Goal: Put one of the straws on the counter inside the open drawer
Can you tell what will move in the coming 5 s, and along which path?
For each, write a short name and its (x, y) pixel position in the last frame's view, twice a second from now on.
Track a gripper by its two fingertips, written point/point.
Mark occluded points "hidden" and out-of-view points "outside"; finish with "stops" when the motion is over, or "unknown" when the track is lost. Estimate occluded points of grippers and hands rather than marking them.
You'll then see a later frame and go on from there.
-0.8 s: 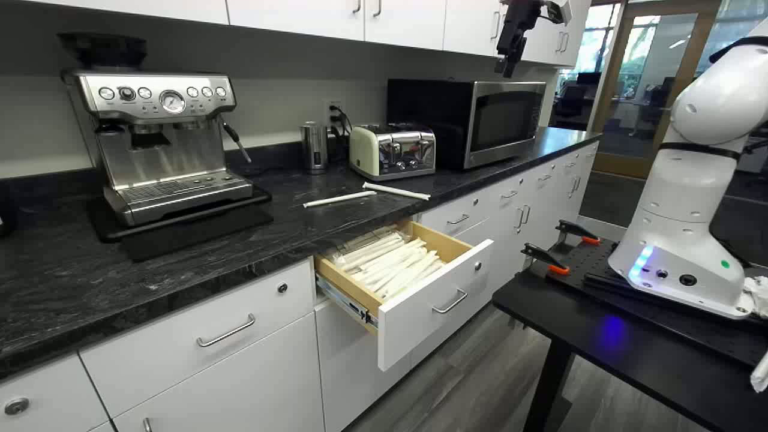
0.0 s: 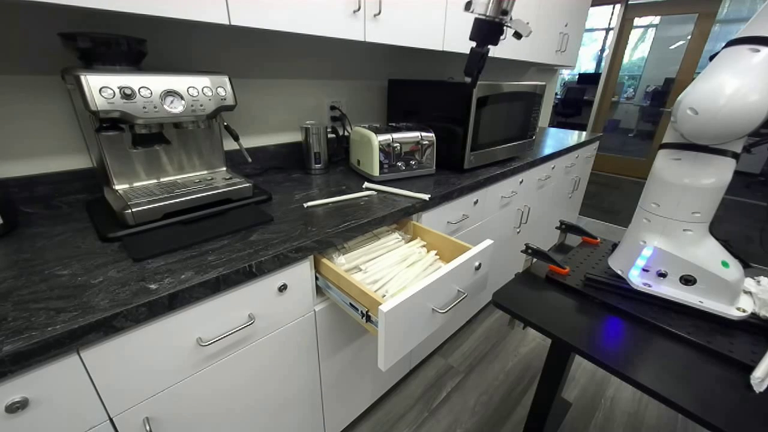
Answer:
white paper-wrapped straw: (396, 191) (396, 191) (396, 191) (396, 191) (396, 191) (396, 191) (397, 190) (400, 186) (412, 175) (412, 186) (403, 209)
gripper: (469, 88)/(463, 93) (437, 130)/(433, 142) (432, 135)/(429, 145) (412, 156)/(406, 164) (397, 175)/(390, 183) (392, 184)/(384, 191) (388, 190)/(385, 192) (388, 187)/(388, 187) (404, 177)/(404, 177) (401, 188)/(401, 188) (396, 220)/(396, 220)

